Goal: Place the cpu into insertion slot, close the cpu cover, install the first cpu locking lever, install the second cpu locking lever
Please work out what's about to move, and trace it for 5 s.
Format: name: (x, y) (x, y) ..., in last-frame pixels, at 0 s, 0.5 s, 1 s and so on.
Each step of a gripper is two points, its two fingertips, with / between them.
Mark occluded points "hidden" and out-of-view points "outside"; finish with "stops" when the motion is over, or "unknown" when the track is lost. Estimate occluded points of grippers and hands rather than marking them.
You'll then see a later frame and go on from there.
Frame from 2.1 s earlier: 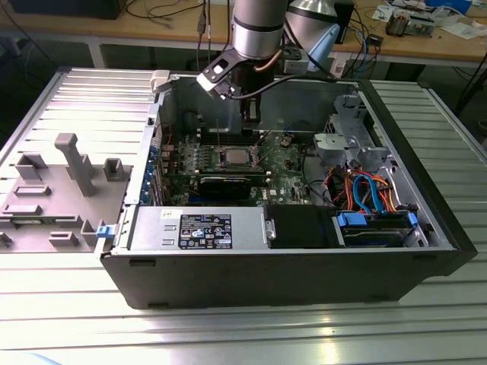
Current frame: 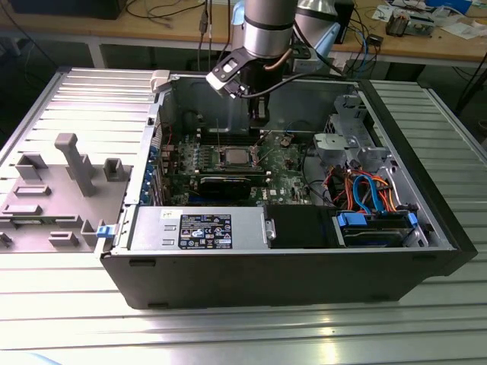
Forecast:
gripper: (253, 134)/(253, 134) (259, 134)/(259, 134) (263, 134)/(263, 134) (268, 135)/(268, 134) (276, 135)/(276, 135) (282, 136)/(282, 136) (283, 140)/(283, 140) (282, 142)/(282, 142) stops

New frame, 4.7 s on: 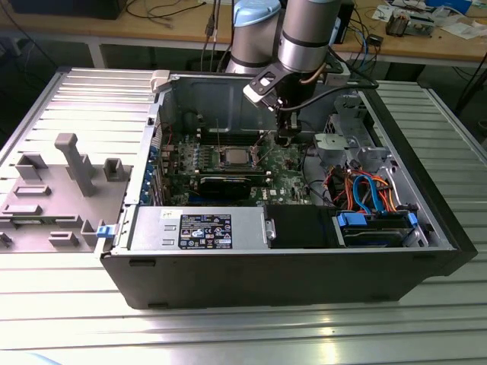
gripper: (280, 143)/(280, 142) (280, 143)/(280, 142) (279, 143)/(279, 142) (276, 143)/(276, 142) (275, 143)/(275, 142) (275, 143)/(275, 142) (274, 143)/(274, 142) (273, 142)/(273, 142) stops

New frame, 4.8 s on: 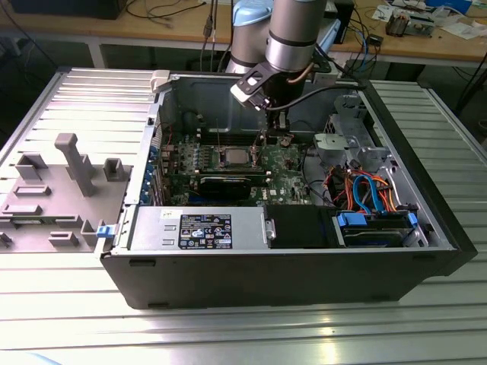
metal CPU socket cover: (259, 147) (258, 146) (258, 146) (257, 146) (256, 146) (255, 146) (253, 147) (249, 149) (245, 152) (241, 154) (238, 155)
gripper: (270, 142)/(270, 142) (270, 142)/(270, 142) (269, 142)/(269, 142) (267, 142)/(267, 142) (266, 142)/(266, 142) (264, 142)/(264, 142) (262, 142)/(262, 142) (259, 143)/(259, 143) stops

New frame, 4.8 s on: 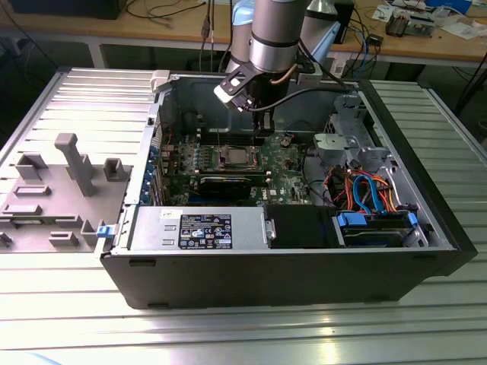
gripper: (257, 143)/(257, 143) (257, 143)/(257, 143) (253, 143)/(253, 143) (250, 144)/(250, 144) (247, 144)/(247, 144) (243, 144)/(243, 144) (238, 145)/(238, 145) (235, 147)/(235, 147) stops

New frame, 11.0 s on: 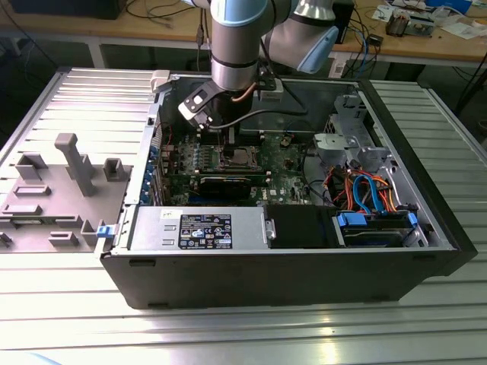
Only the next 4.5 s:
gripper: (228, 155)/(228, 154) (230, 155)/(230, 154) (237, 155)/(237, 155) (239, 155)/(239, 155) (239, 155)/(239, 155) (239, 155)/(239, 154) (239, 153)/(239, 153) (240, 148)/(240, 148) (241, 143)/(241, 143) (241, 139)/(241, 139)

